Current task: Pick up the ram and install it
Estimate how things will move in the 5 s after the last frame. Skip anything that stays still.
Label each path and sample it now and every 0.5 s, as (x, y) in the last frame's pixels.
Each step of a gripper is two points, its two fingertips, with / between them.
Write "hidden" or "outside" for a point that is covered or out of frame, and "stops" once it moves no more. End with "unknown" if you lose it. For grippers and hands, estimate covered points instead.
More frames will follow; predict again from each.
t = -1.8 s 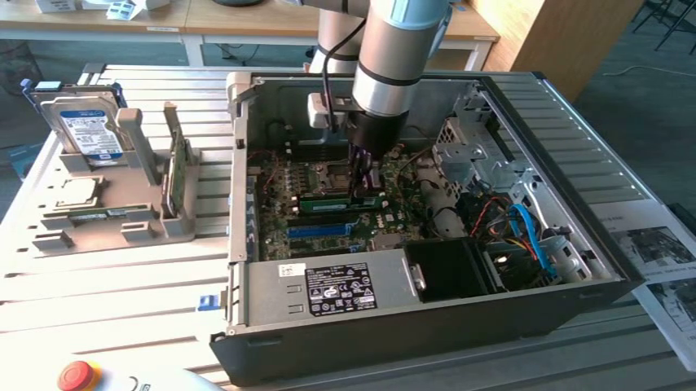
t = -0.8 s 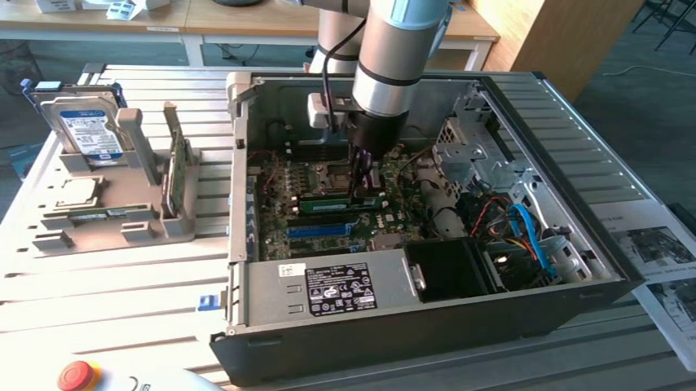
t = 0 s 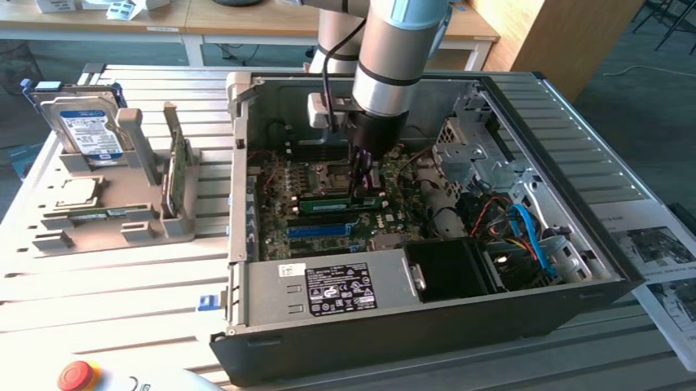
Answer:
gripper: (355, 194)/(356, 202) (355, 193)/(357, 200) (356, 189)/(357, 197) (356, 185)/(358, 192) (357, 181)/(359, 188) (358, 178)/(360, 185) (358, 174)/(360, 182) (359, 171)/(361, 178) (360, 167)/(362, 174) (361, 163)/(363, 170) (362, 158)/(364, 165)

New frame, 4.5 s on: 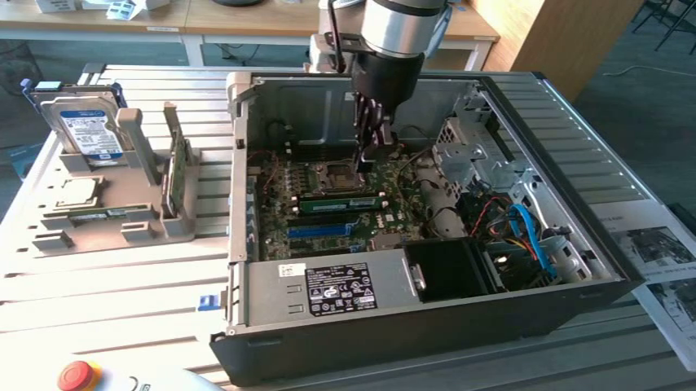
gripper: (361, 163)/(363, 170) (362, 158)/(364, 165) (363, 153)/(365, 161) (364, 149)/(366, 156) (365, 146)/(367, 153) stops

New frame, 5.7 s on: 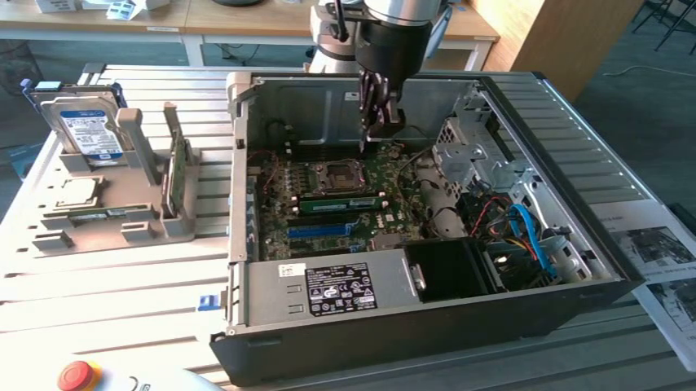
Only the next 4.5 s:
gripper: (368, 150)/(368, 150) (369, 150)/(369, 150) (369, 150)/(369, 150) (369, 153)/(369, 153) (368, 157)/(368, 157) (367, 162)/(367, 162) (366, 166)/(366, 166) (365, 171)/(365, 171) (364, 175)/(364, 175) (364, 179)/(364, 179)

